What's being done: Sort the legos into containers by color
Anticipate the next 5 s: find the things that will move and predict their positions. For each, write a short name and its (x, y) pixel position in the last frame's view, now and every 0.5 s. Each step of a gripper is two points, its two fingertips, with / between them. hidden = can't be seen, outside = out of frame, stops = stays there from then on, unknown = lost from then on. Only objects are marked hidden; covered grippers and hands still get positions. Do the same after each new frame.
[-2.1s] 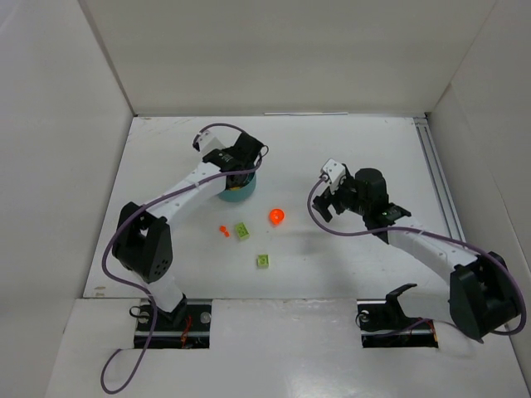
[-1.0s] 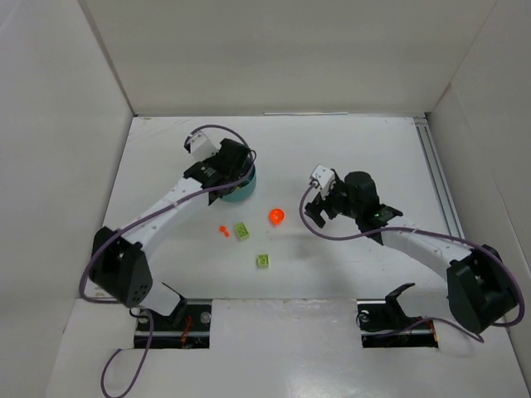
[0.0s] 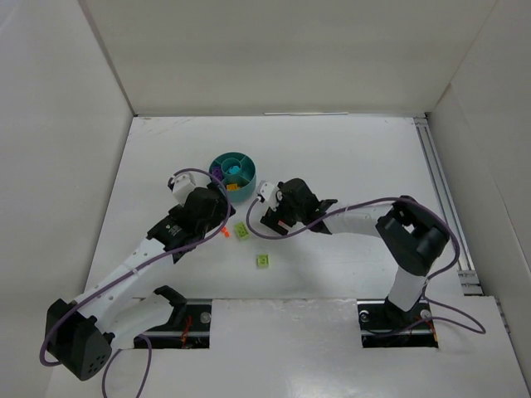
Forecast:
round orange lego: (280, 221) hidden hidden hidden (247, 163) (246, 163) (247, 167) stops
robot's left gripper: (204, 220)/(229, 204) (202, 219)/(228, 204) (201, 219)/(227, 203) (199, 218)/(224, 202) (186, 213)/(208, 193) (189, 211)/(211, 192) (191, 211)/(213, 193) (198, 222)/(220, 206) stops
robot's right gripper: (272, 225)/(283, 203) (270, 220)/(276, 207) (268, 214)/(275, 200) (252, 179)/(258, 164) (243, 173)/(245, 158) (243, 172)/(244, 158) (244, 177)/(244, 156) (254, 164)/(258, 146) (252, 165)/(258, 150) (252, 169)/(257, 159) (251, 164)/(252, 163)

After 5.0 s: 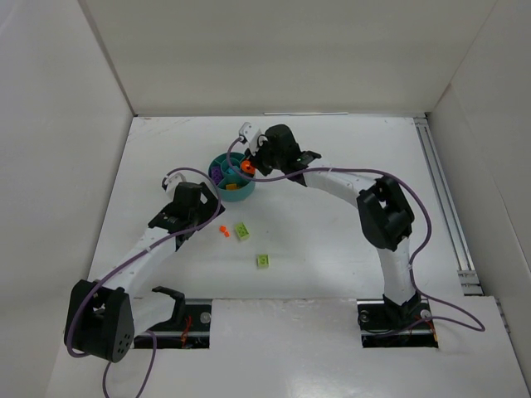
round orange lego: (247, 167) (246, 166) (246, 166) (246, 166) (247, 166) (247, 164) (246, 164) (253, 160) (256, 155) hidden hidden
robot's right gripper: (251, 164)/(252, 163) (247, 166)/(249, 163) (246, 163)/(251, 154) (246, 162)/(253, 148) (249, 166)/(256, 153) (250, 161)/(251, 159) (250, 158)/(250, 158) (255, 152)/(255, 152) (261, 148)/(261, 148) (255, 142)/(255, 142) (256, 153)/(256, 153)

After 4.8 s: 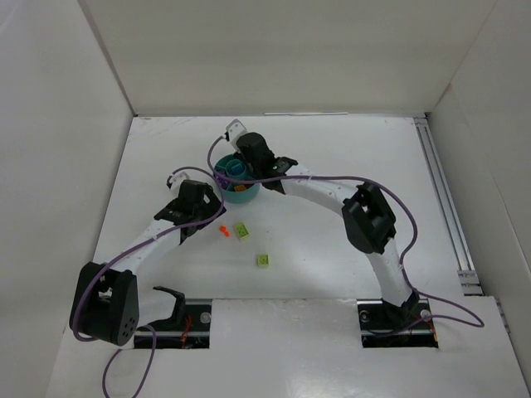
robot's left gripper: (201, 222)/(221, 209) (201, 222)/(221, 209) (202, 221)/(220, 209) (213, 228)/(225, 221) (217, 231)/(225, 226) (219, 226)/(226, 221) (222, 227)/(224, 225) (238, 177)/(241, 175) (252, 156)/(255, 155) (247, 156)/(255, 153) (224, 165)/(252, 155)
robot's right gripper: (257, 151)/(257, 151) (254, 156)/(254, 156) (252, 162)/(260, 155) (302, 164)/(319, 155) (330, 184)/(347, 177) (331, 184)/(348, 177) (331, 187)/(348, 181) (346, 189)/(369, 183) (356, 189)/(385, 184) (354, 191)/(382, 186) (314, 200)/(336, 181)

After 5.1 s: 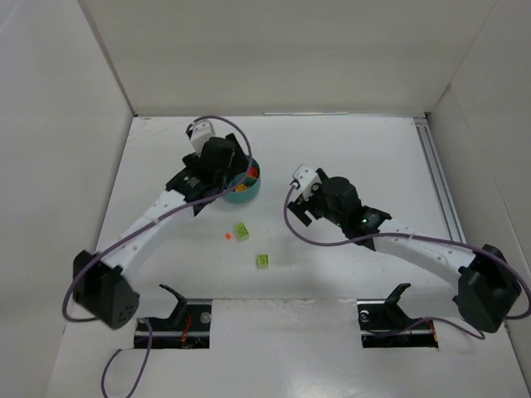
robot's left gripper: (214, 172)/(242, 159) (184, 224)/(207, 202) (182, 223)/(204, 201) (180, 223)/(201, 200) (176, 226)/(195, 201) (177, 228)/(196, 203) (177, 228)/(197, 203) (178, 229)/(197, 204) (179, 229)/(198, 204) (179, 225)/(198, 200) (177, 217)/(195, 191)
robot's right gripper: (295, 206)/(312, 185) (232, 239)/(236, 224) (230, 241)/(234, 228) (228, 239)/(232, 226) (219, 243)/(222, 230) (222, 240)/(226, 227) (223, 240)/(227, 228) (227, 238)/(230, 227) (230, 236)/(231, 232) (231, 236)/(231, 235) (232, 226)/(233, 225)

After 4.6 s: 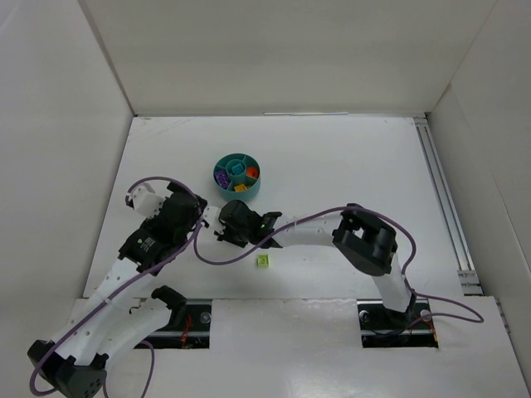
robot's left gripper: (179, 222)/(198, 197) (176, 217)/(194, 191) (167, 216)/(183, 188) stops
robot's right gripper: (231, 236)/(231, 235) (237, 219)/(238, 218) (231, 223)/(233, 215) (225, 222)/(228, 213) (228, 221)/(230, 213) (230, 217)/(231, 216) (229, 215)/(230, 214) (224, 211)/(226, 204) (225, 219)/(227, 211) stops

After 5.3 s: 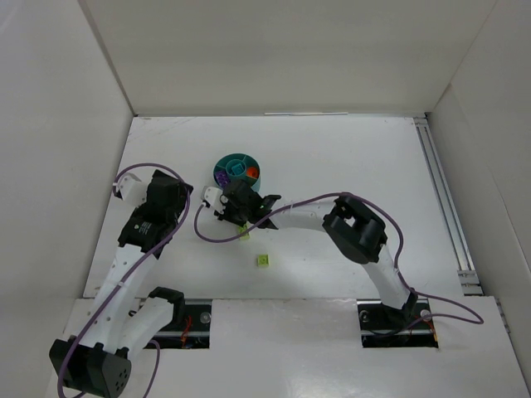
robot's left gripper: (167, 212)/(183, 185) (168, 212)/(183, 185) (168, 212)/(183, 185) (168, 212)/(184, 185) (168, 212)/(184, 186) (168, 212)/(184, 186) (168, 212)/(184, 185) (176, 209)/(195, 185) (182, 209)/(204, 188) (200, 218)/(225, 202) (228, 239)/(254, 232)
robot's right gripper: (230, 216)/(231, 213) (230, 216)/(230, 214) (227, 219)/(230, 212) (227, 218)/(229, 212) (226, 217)/(228, 213) (228, 214)/(228, 212) (228, 197)/(229, 195) (253, 162)/(254, 161) (249, 165)/(252, 160) (256, 170)/(264, 156) (310, 187)/(322, 175)

